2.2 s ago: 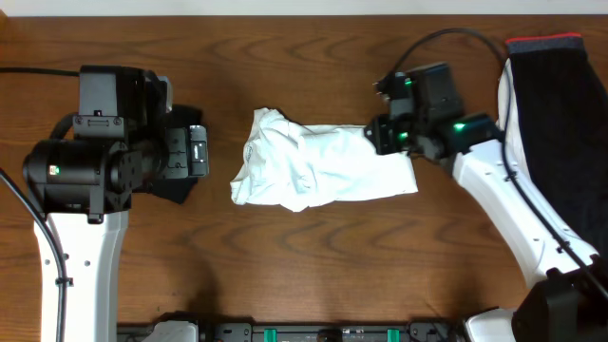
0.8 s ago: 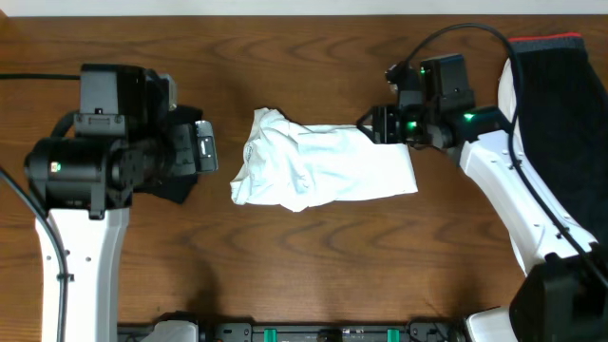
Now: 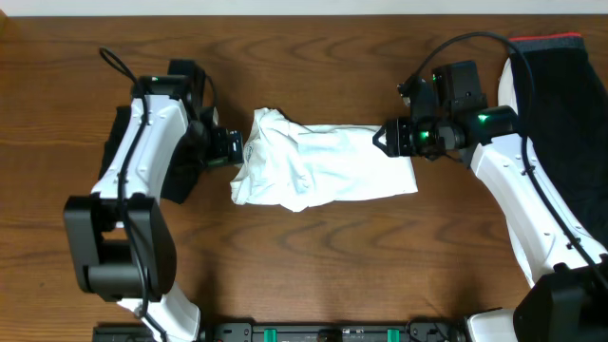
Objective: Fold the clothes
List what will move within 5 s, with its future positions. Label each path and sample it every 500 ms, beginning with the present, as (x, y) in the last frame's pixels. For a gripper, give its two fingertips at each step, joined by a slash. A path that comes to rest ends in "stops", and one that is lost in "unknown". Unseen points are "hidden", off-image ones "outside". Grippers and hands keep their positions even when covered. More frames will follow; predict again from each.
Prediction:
white garment: (317, 164) (317, 164) (301, 167) (284, 170) stops
robot's left gripper: (196, 174)/(240, 166) (224, 188)/(261, 175) (259, 180)/(260, 180) (218, 145)/(219, 145) (273, 165)/(274, 165) (300, 179)/(313, 182) (261, 151)/(284, 153) (248, 190)/(262, 189) (240, 205)/(254, 203) stops
robot's right gripper: (375, 141)/(394, 141) (376, 143)/(395, 143) (377, 143)/(394, 143) (377, 143)/(394, 142) (377, 144)/(394, 143) (377, 145)/(395, 145) (367, 141)/(381, 140) (296, 155)/(300, 154) (336, 198)/(336, 198) (298, 167)/(298, 167) (316, 200)/(316, 200)

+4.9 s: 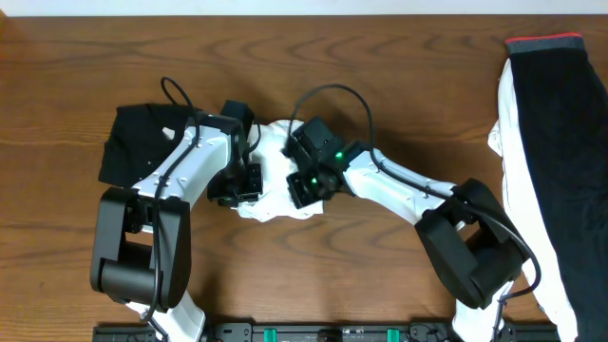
white garment: (279, 172) (294, 171) (294, 171) (295, 173) (298, 178) (299, 180) (306, 180) (316, 179) (278, 163) (163, 128) (146, 147)
robot's left gripper: (238, 204)/(252, 203) (238, 204)/(251, 203) (240, 174)/(256, 171) (247, 165)/(264, 162) (244, 178)/(266, 176) (243, 170)/(274, 166) (255, 189)/(283, 186) (287, 191)/(289, 191) (260, 149)/(262, 149) (136, 135)/(138, 134) (118, 189)/(135, 170)
robot's right gripper: (296, 199)/(296, 199) (348, 178)/(348, 178) (309, 134)/(309, 134) (322, 162)/(322, 162) (357, 152)/(368, 151) (358, 163)/(382, 158) (359, 166)/(383, 161) (359, 166)/(383, 161) (360, 166)/(383, 162) (362, 169)/(384, 165) (364, 172)/(385, 168)

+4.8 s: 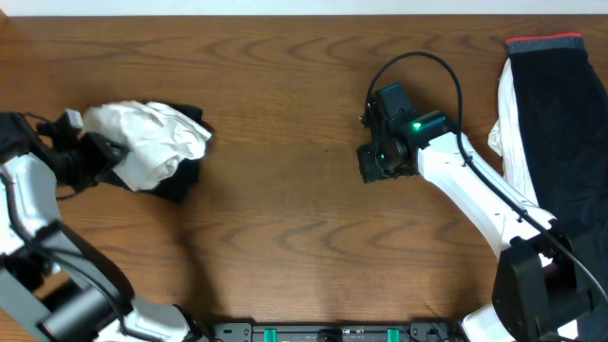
white garment: (146, 143) (144, 153) (147, 153) (152, 154) (145, 153) stops
robot's left gripper: (119, 162)/(130, 151) (79, 215)/(97, 190) (107, 152)/(114, 147) (153, 161)/(165, 155) (168, 184)/(221, 190) (148, 222)/(208, 225) (148, 223)/(208, 225) (148, 223)/(208, 226) (148, 223)/(208, 226) (148, 223)/(208, 226) (142, 228)/(203, 231)
robot's right gripper: (363, 170)/(384, 166) (364, 172)/(385, 168) (362, 170)/(385, 167) (364, 158)/(387, 155) (408, 157)/(462, 143) (426, 212)/(481, 197) (444, 235)/(500, 222) (438, 198)/(490, 195) (434, 208)/(482, 208) stops

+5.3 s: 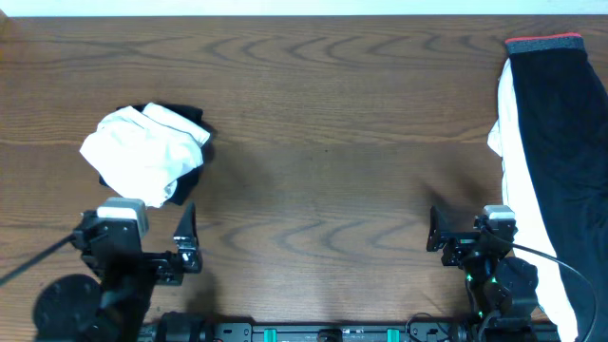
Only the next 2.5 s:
robot's left gripper: (126, 198)/(193, 202) (143, 204)/(203, 206) (156, 204)/(211, 206) (168, 207)/(219, 209) (175, 212)/(223, 213) (175, 212)/(223, 213)

